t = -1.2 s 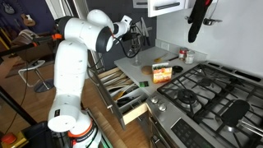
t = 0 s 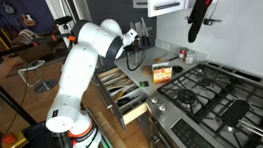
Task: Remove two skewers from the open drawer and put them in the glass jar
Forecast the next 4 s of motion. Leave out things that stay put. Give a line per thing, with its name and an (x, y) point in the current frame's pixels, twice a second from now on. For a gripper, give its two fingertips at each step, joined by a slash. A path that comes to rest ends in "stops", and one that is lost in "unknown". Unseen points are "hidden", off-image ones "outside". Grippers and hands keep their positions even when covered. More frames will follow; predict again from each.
gripper: (139, 39)/(137, 39) (140, 41)/(138, 41) (139, 42)/(138, 42) (140, 42)/(137, 42) (141, 40)/(137, 40) (143, 36)/(134, 36) (143, 43)/(135, 43) (140, 49)/(132, 49) (132, 41)/(123, 41)

